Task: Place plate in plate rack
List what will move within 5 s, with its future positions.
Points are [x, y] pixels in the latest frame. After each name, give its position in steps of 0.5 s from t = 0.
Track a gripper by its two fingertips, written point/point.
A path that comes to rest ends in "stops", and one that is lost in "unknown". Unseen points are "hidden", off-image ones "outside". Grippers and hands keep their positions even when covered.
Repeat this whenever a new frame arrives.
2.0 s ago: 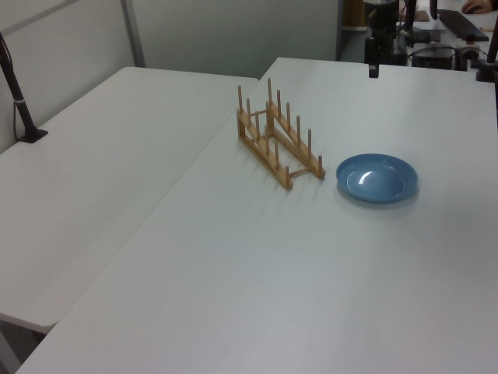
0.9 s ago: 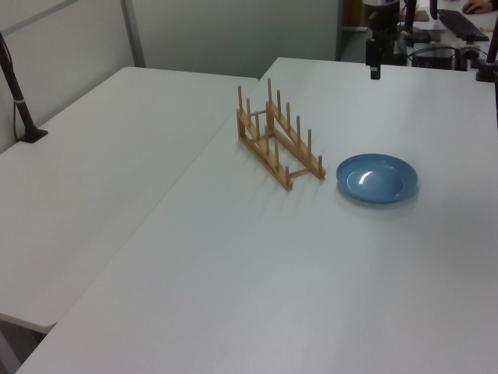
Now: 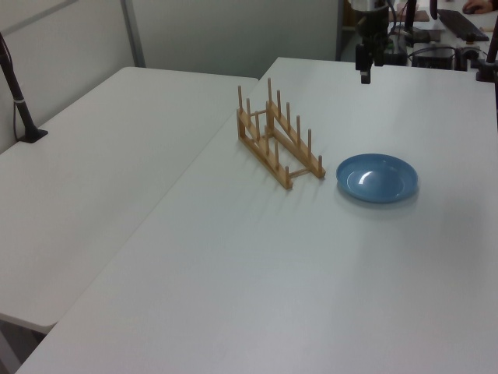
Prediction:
blue plate: [377, 178] [377, 178] [377, 178] [377, 178] [377, 178] [377, 178] [377, 178] [377, 179] [374, 181] [371, 181] [354, 142]
gripper: [379, 67]/[366, 83] [367, 64]/[354, 79] [357, 70]/[345, 84] [359, 89]/[353, 104] [365, 125]/[366, 136] [367, 143]/[369, 153] [366, 151]/[368, 160] [367, 159]/[368, 164] [368, 162]/[369, 163] [365, 159]/[365, 160] [350, 117]/[351, 118]

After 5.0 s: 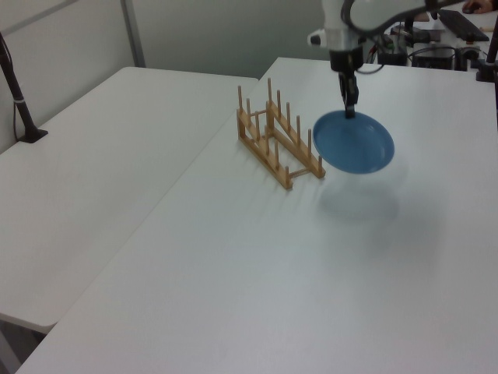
blue plate: [353, 142] [316, 106] [283, 78] [283, 71] [284, 78] [285, 88] [281, 94] [285, 103] [282, 98] [281, 95] [283, 107]
gripper: [350, 117]/[351, 118] [322, 82]/[322, 83] [304, 58]/[303, 59] [304, 46]/[303, 47] [301, 53]/[301, 54] [303, 58]/[302, 59] [299, 62]/[299, 64] [302, 71]/[301, 72] [301, 67]/[301, 69] [301, 63]/[301, 65] [301, 75]/[301, 76]

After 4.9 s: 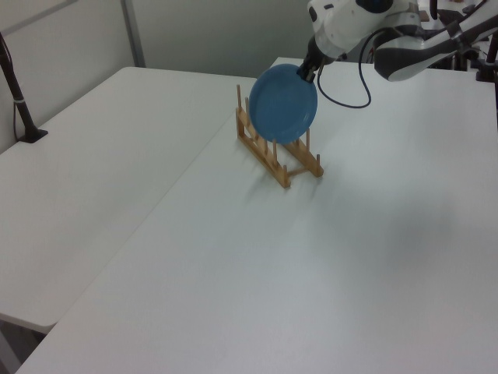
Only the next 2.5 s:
blue plate: [282, 104] [286, 123] stops
gripper: [301, 72]/[301, 74] [302, 82]/[298, 92] [304, 85]/[296, 100] [311, 94]/[294, 111] [350, 93]/[337, 112] [370, 86]/[357, 102]

